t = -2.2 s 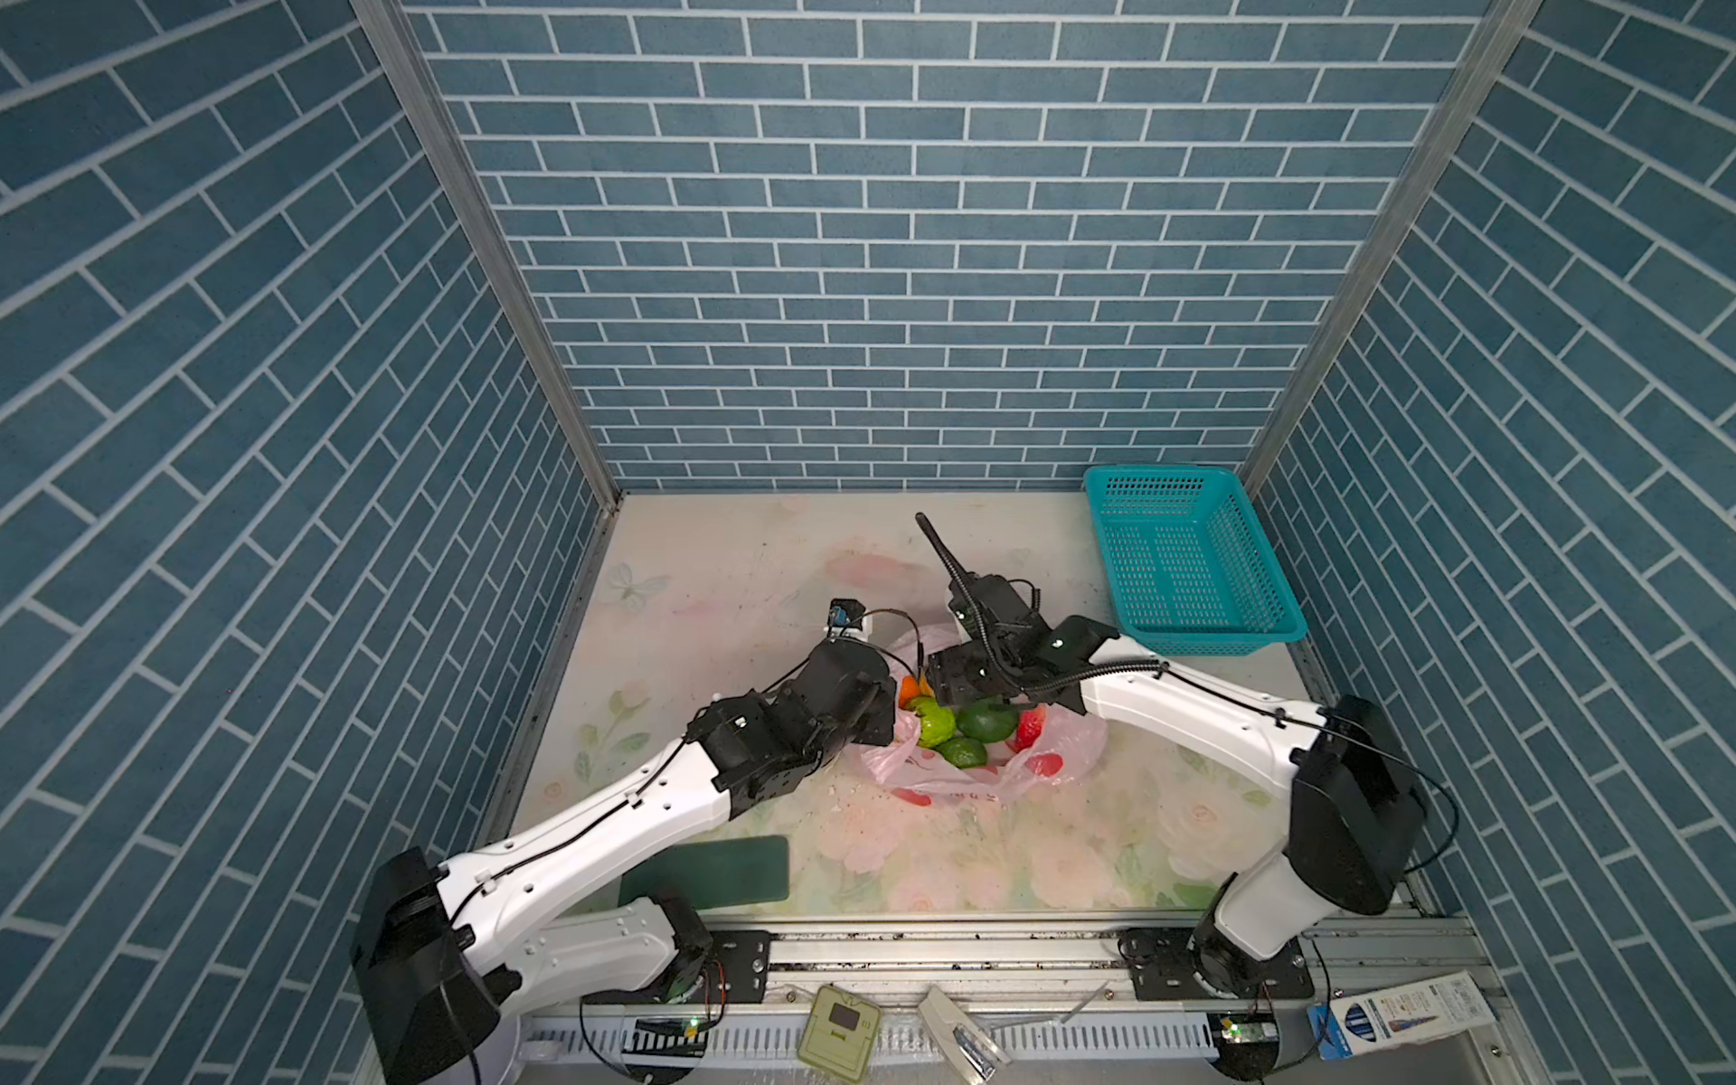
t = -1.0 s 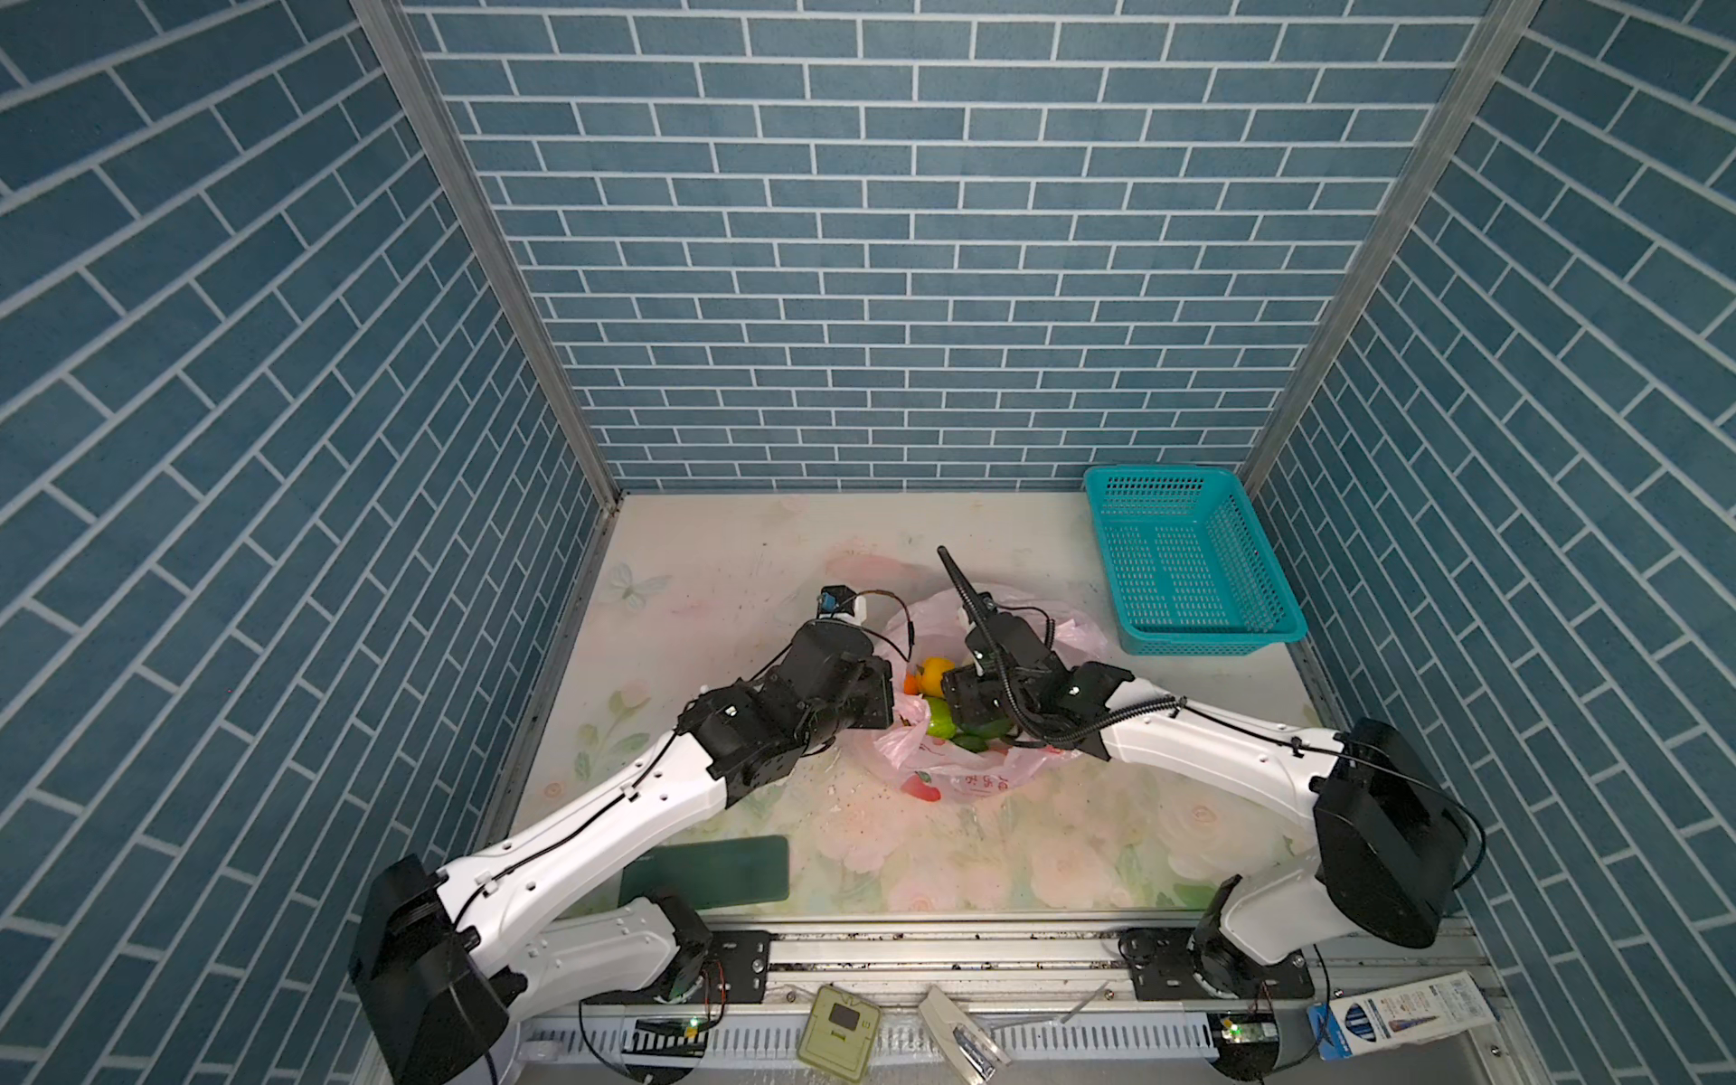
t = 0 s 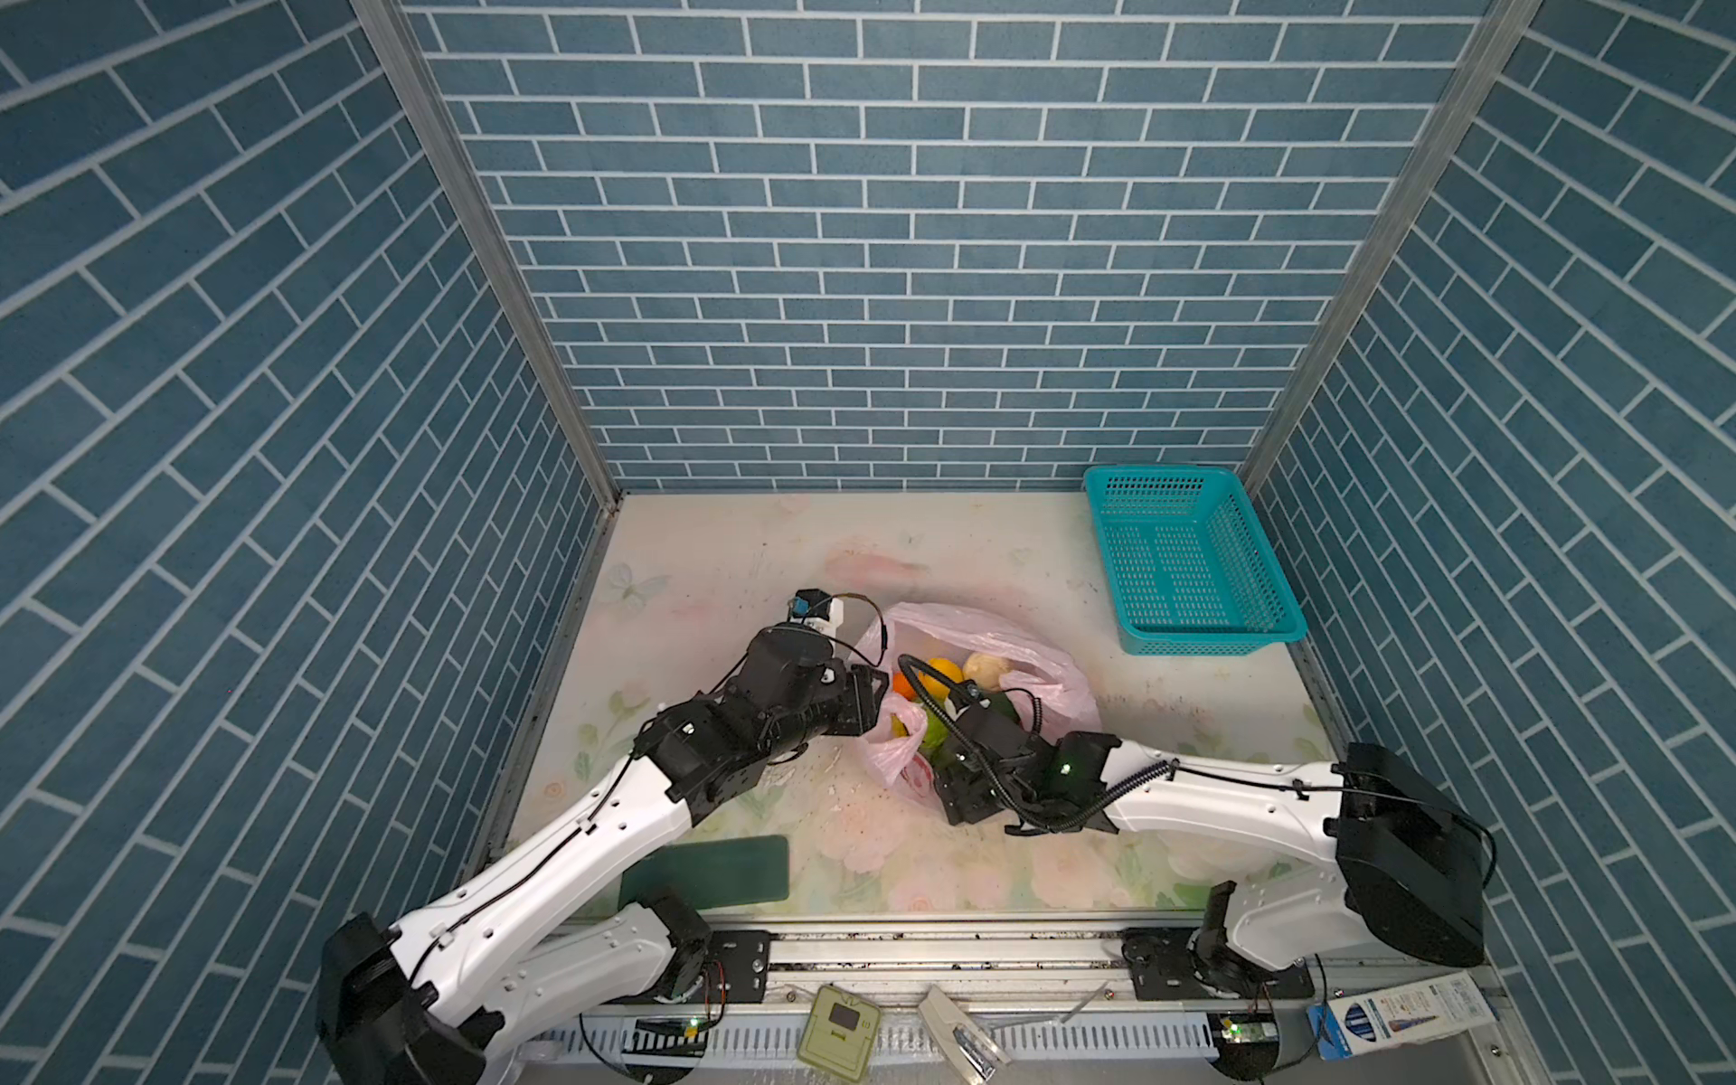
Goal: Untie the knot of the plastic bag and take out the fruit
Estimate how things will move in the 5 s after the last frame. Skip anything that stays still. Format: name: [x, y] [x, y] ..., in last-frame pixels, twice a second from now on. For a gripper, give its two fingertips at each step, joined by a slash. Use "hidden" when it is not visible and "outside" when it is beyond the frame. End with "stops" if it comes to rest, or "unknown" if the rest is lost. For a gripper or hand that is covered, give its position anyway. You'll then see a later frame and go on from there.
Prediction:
pink plastic bag: [976, 697] [979, 699] [982, 702] [979, 703] [971, 708] [968, 705] [974, 646] [995, 635] [995, 681] [992, 703] [992, 705]
light green mottled fruit: [938, 727] [936, 720] [933, 719] [925, 716] [922, 711] [920, 716] [922, 689] hidden [938, 703] stops
dark green avocado: hidden hidden hidden hidden hidden [985, 727] hidden [993, 665] hidden hidden hidden
beige round fruit: [985, 667] [991, 667] [998, 667] hidden hidden hidden [960, 643] [966, 629] [988, 644] [998, 648] hidden
red apple: hidden hidden hidden hidden hidden [1009, 738] hidden [1028, 659] [1032, 681] [1036, 689] hidden
left gripper: [887, 686]/[882, 724] [910, 707]/[895, 754] [919, 723]/[903, 774] [877, 717]/[883, 730] [860, 708]/[868, 719] [873, 722]/[882, 732] [884, 716]/[892, 727] [911, 678]/[920, 689] [904, 713]/[910, 724] [883, 747]/[889, 758] [879, 754]/[888, 764]
right gripper: [936, 781]/[944, 797] [929, 768]/[937, 784] [930, 762]/[938, 779] [928, 762]/[936, 778] [936, 765]/[944, 778] [909, 697]/[920, 722] [955, 594]/[960, 613] [971, 613]/[979, 637] [956, 729]/[966, 756] [939, 761]/[950, 792] [932, 721]/[942, 760]

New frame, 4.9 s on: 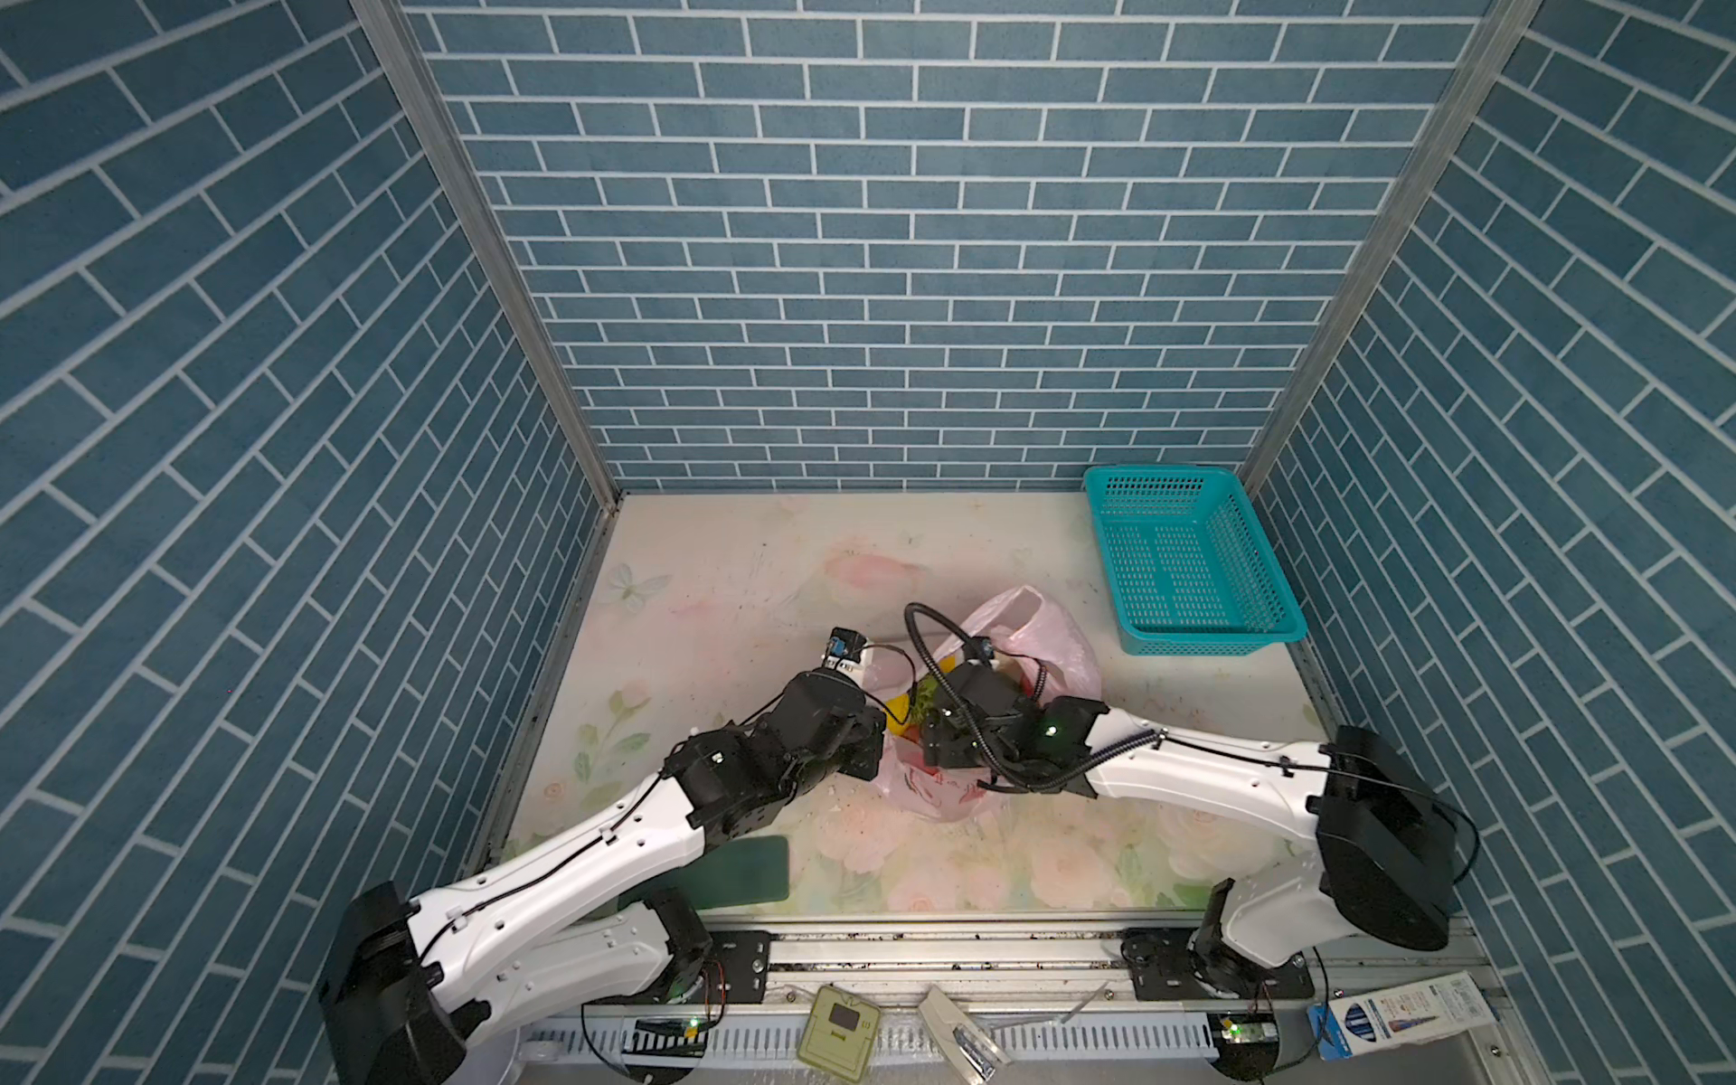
small green lime: [944, 732] [966, 741] [962, 741] [957, 741] [955, 741] [956, 742] [950, 746] [955, 732] [947, 708] [1028, 597] [1158, 552]
right gripper: [920, 722]/[930, 759] [982, 719]/[987, 762] [951, 719]/[959, 762] [944, 722]/[949, 759] [944, 722]/[947, 759] [944, 724]/[948, 762] [937, 729]/[943, 770] [944, 713]/[949, 757] [933, 689]/[941, 732] [1020, 575]/[1025, 618] [1150, 533]/[1161, 571]

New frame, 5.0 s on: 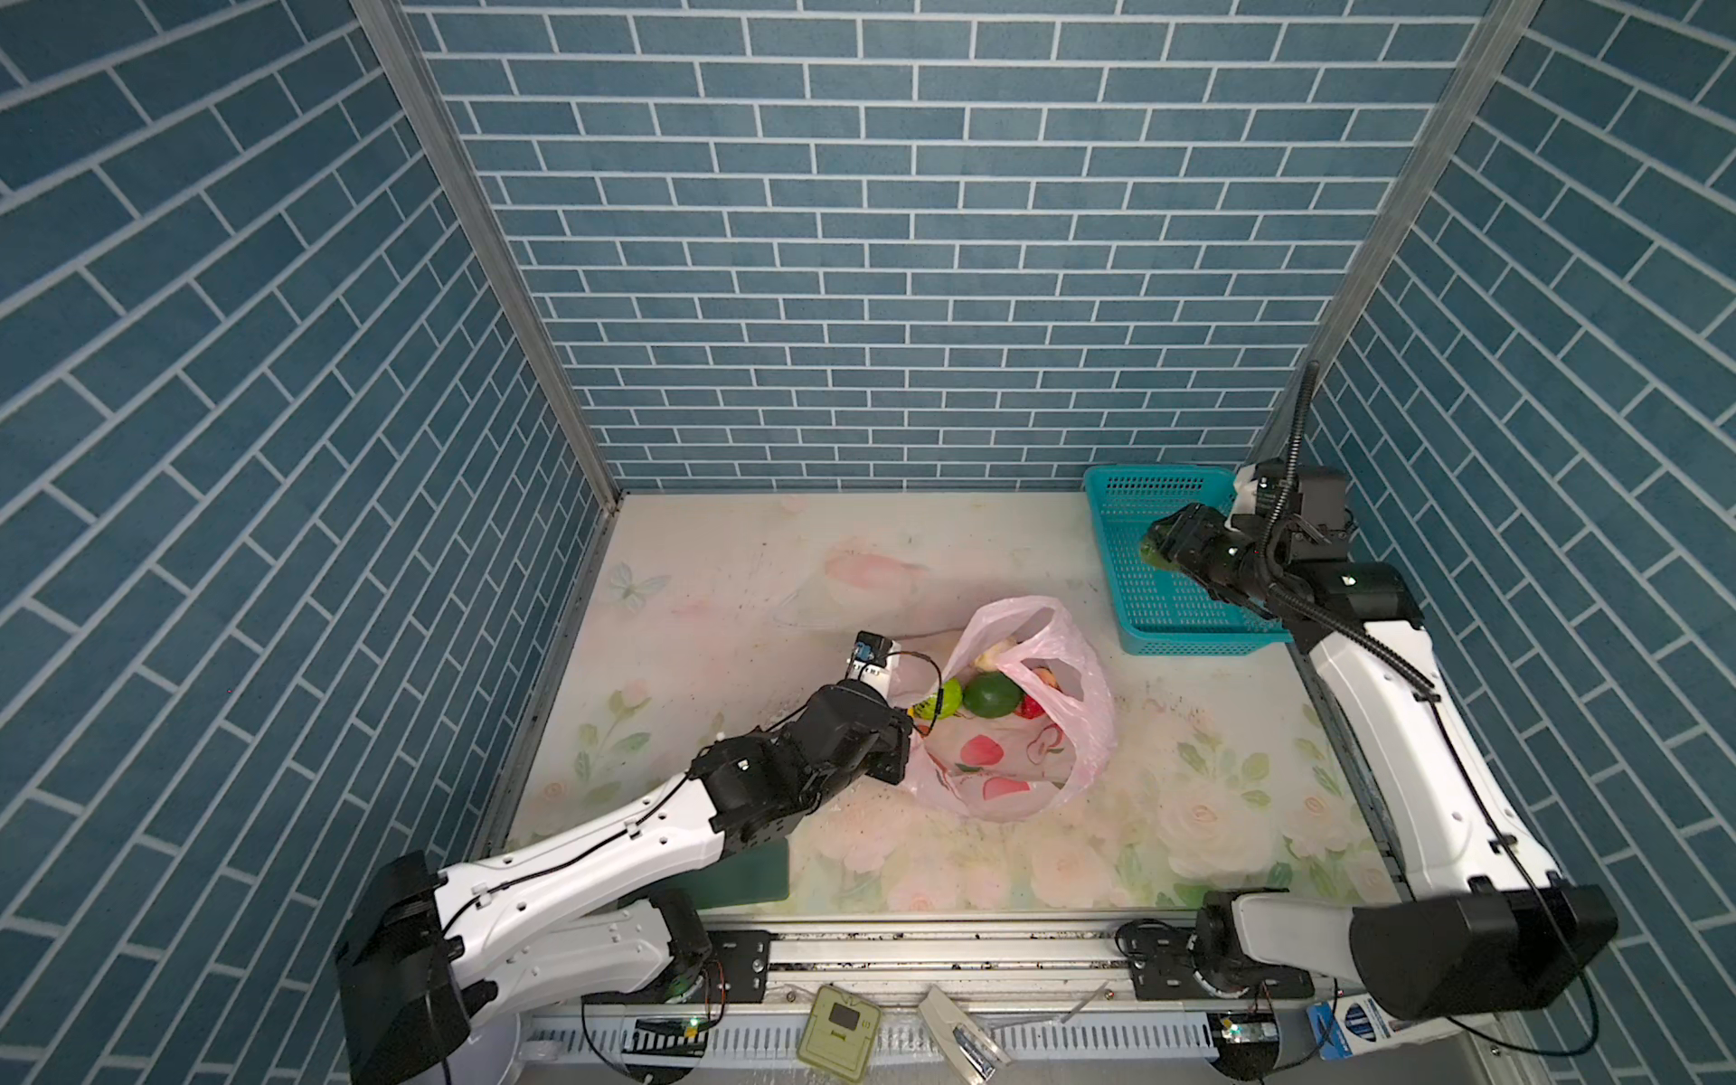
small green lime: [1158, 551] [1161, 572] [1163, 575] [1184, 593] hidden hidden [1191, 618] stops
right gripper: [1150, 532]/[1161, 570] [1150, 556]/[1166, 589] [1150, 559]/[1169, 591] [1150, 555]/[1180, 590] [1117, 550]/[1148, 587] [1017, 633]/[1046, 676] [964, 707]/[984, 755] [962, 759]/[980, 803] [949, 741]/[963, 785] [930, 708]/[941, 746] [921, 699]/[933, 732]

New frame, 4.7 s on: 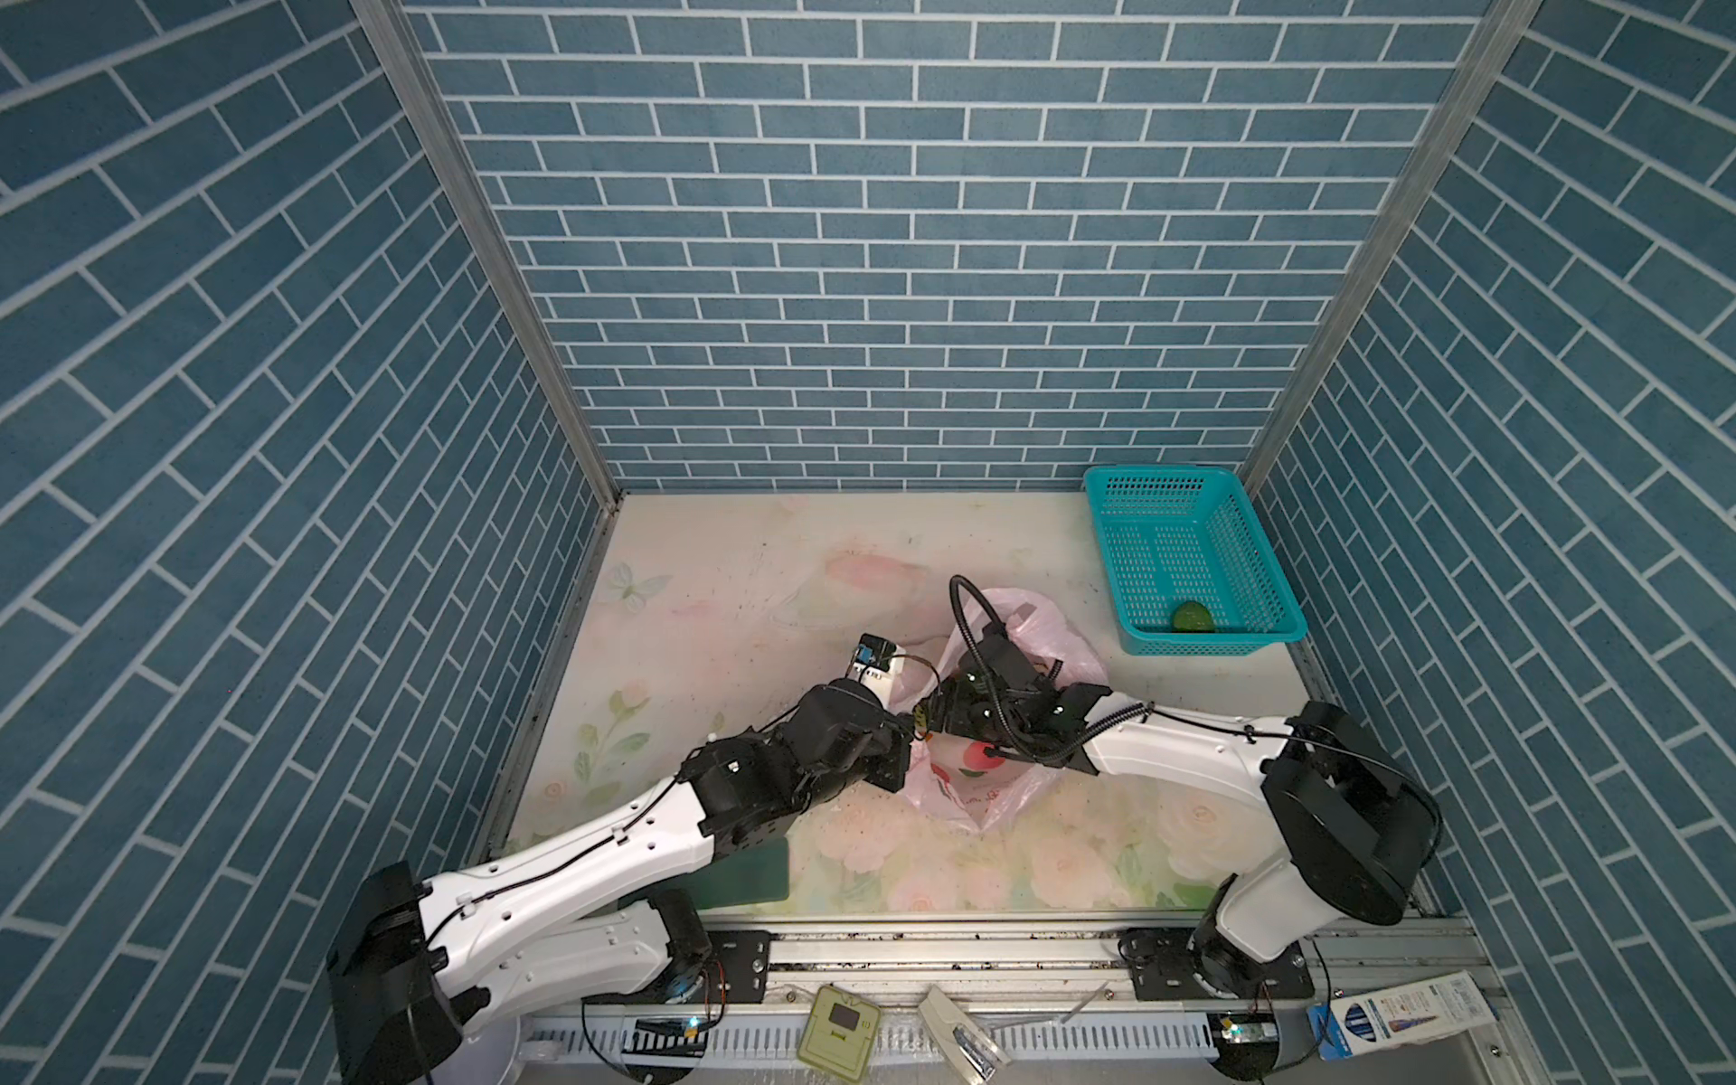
light green mottled fruit: [930, 716] [930, 719] [928, 714] [945, 731] [931, 687] [1034, 609] [1134, 545] [1155, 584] [1151, 606] stops
right gripper: [922, 697]/[933, 732] [920, 700]/[933, 732] [922, 692]/[933, 727] [937, 712]/[948, 755] [923, 665]/[932, 709] [1025, 587]/[1038, 628] [1123, 523]/[1142, 561] [1141, 561]/[1164, 593] [1132, 570]/[1169, 602] [1139, 552]/[1172, 582] [1052, 600]/[1079, 636]

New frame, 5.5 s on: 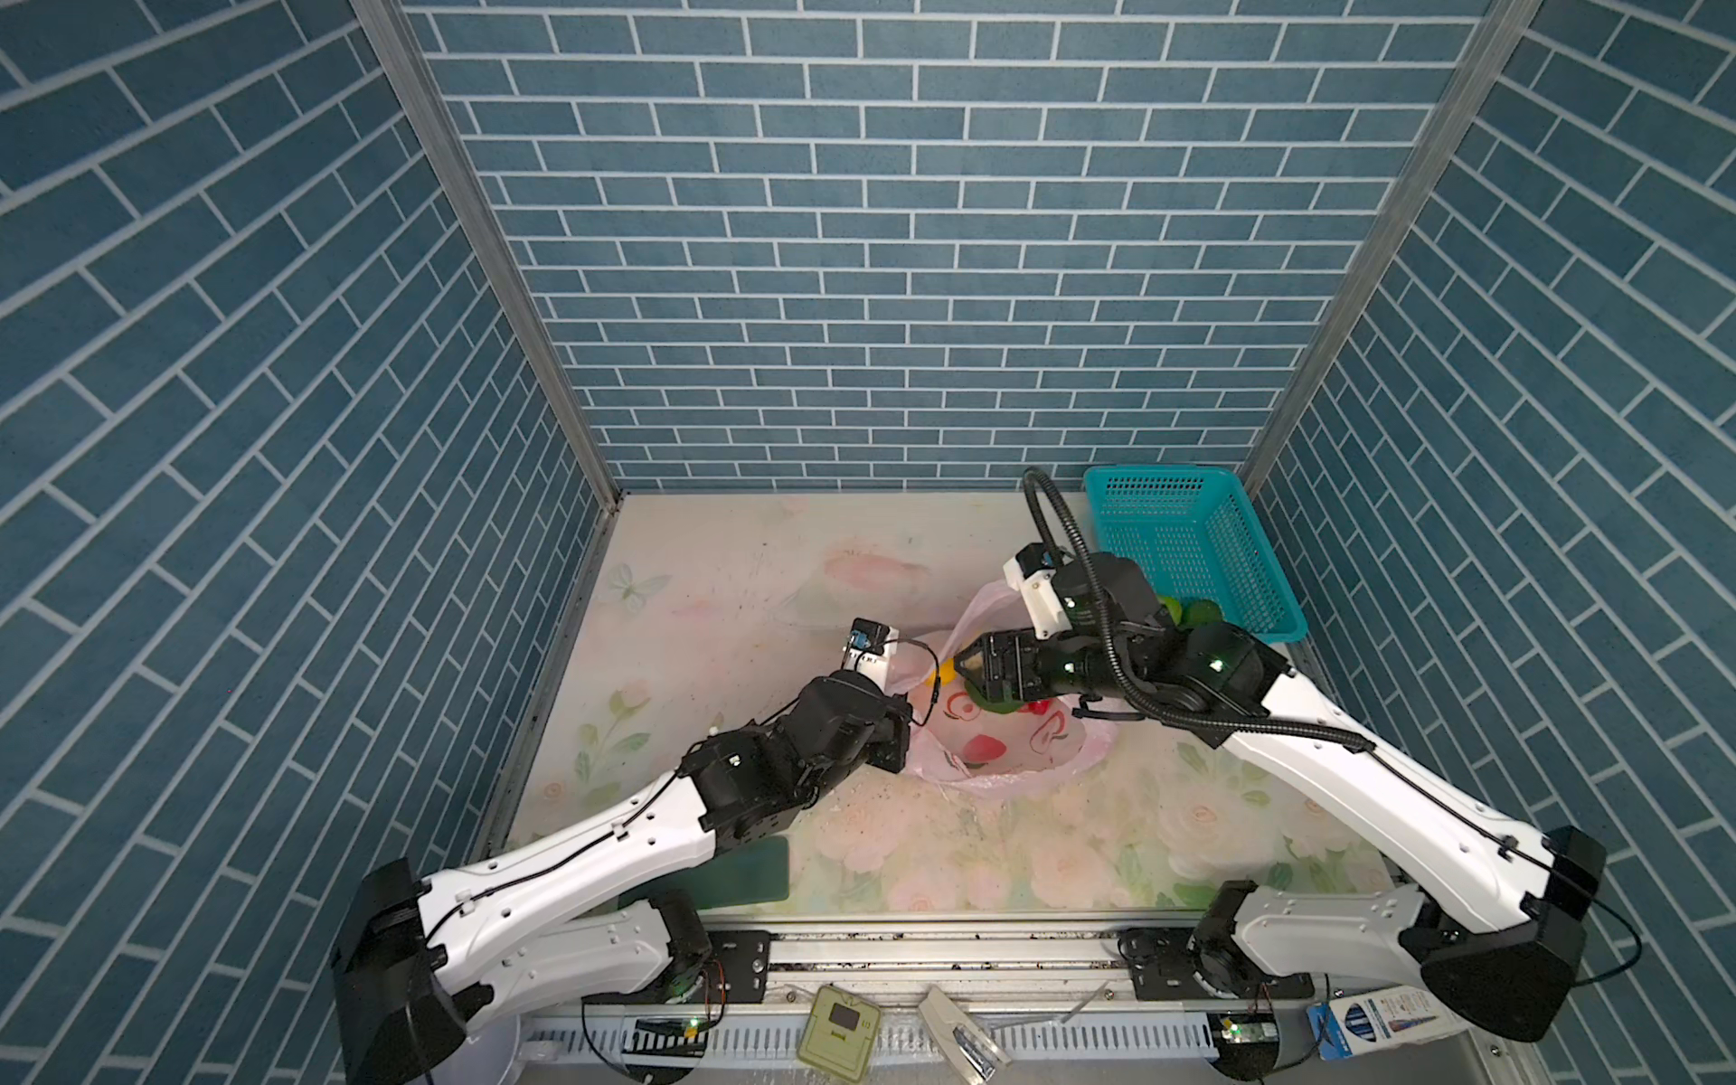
dark green avocado: [995, 686] hidden hidden hidden hidden hidden hidden hidden [971, 686] [993, 643] [1128, 556]
right gripper: [952, 656]/[974, 700] [941, 721]/[965, 766] [938, 738]/[960, 781] [951, 689]/[965, 729] [967, 671]/[979, 711] [960, 675]/[976, 713] [959, 675]/[975, 713] [953, 674]/[968, 713] [948, 673]/[962, 713] [966, 632]/[987, 673] [1104, 542]/[1120, 580]

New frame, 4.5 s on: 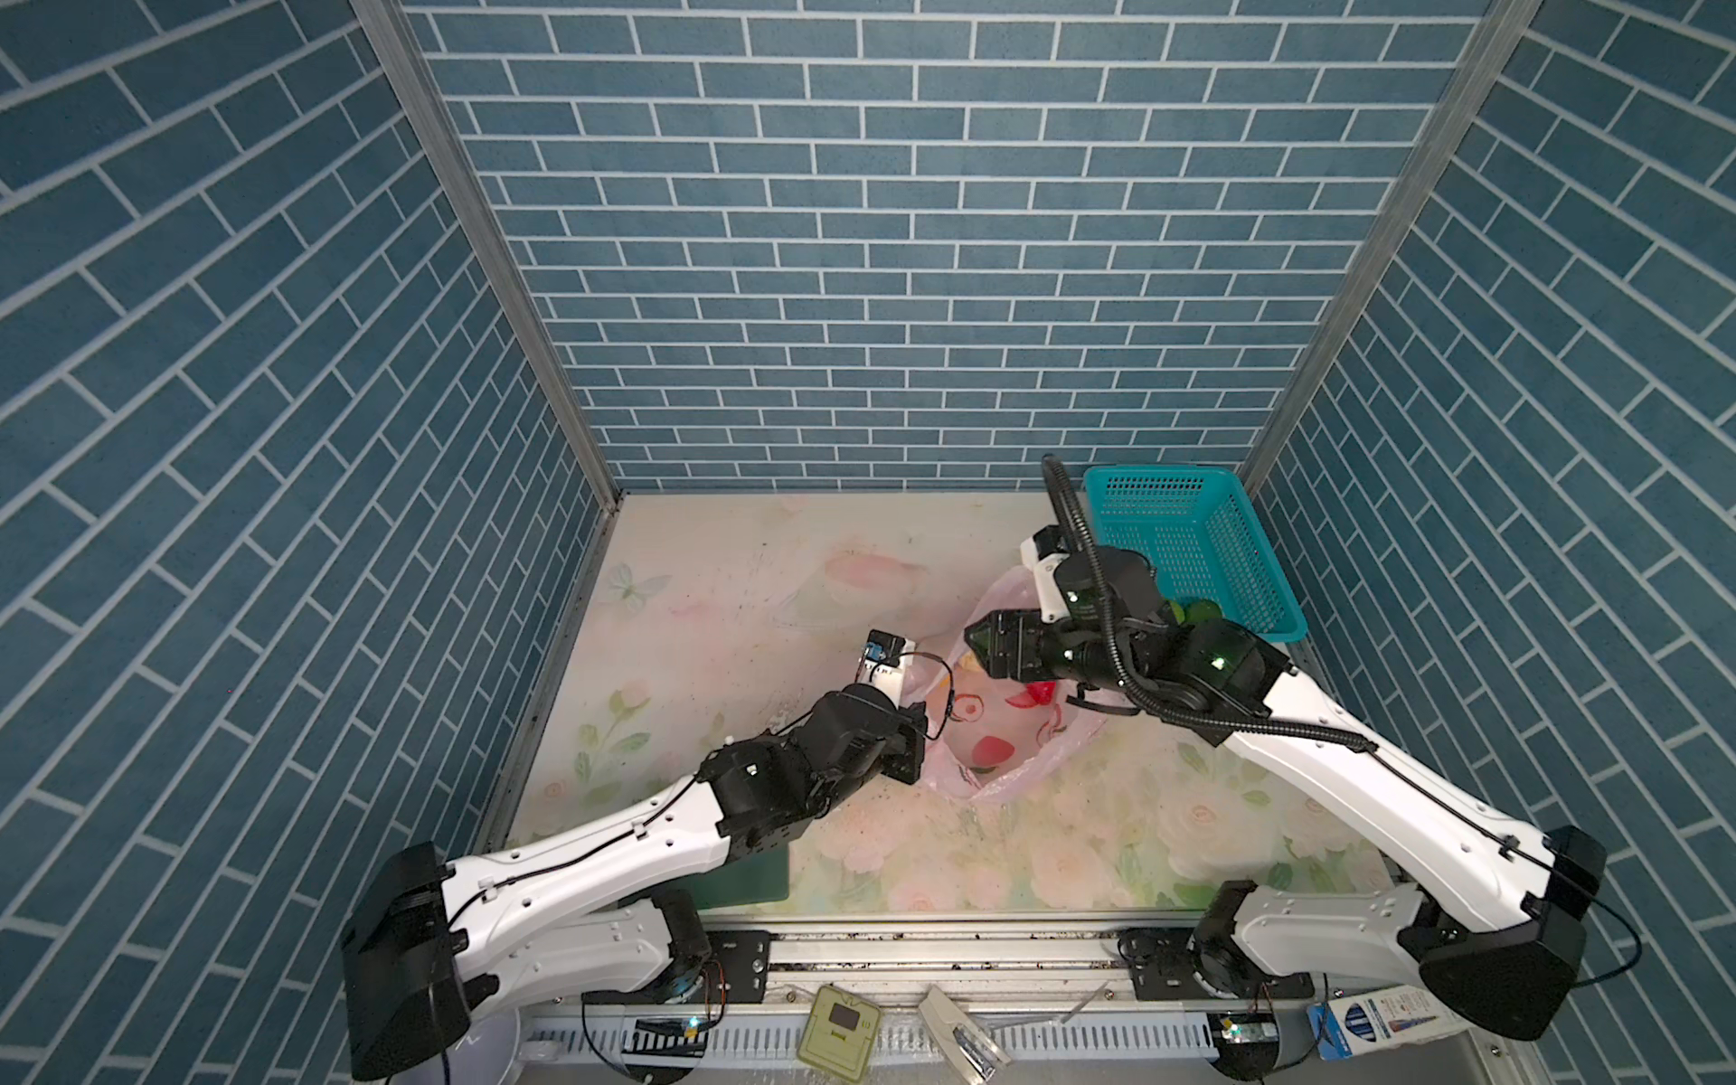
dark green avocado: [993, 643] [1128, 556] [1196, 570] [1186, 579] [1170, 582] [1190, 560] hidden [1196, 559] stops
right gripper: [966, 632]/[987, 673] [1104, 542]/[1120, 580] [1175, 556]/[1193, 591] [1169, 562]/[1193, 597] [1168, 555]/[1198, 595] [1153, 540]/[1181, 574] [1046, 591]/[1077, 633] [963, 681]/[994, 726] [937, 749]/[960, 792] [917, 765]/[936, 808] [906, 724]/[918, 765]

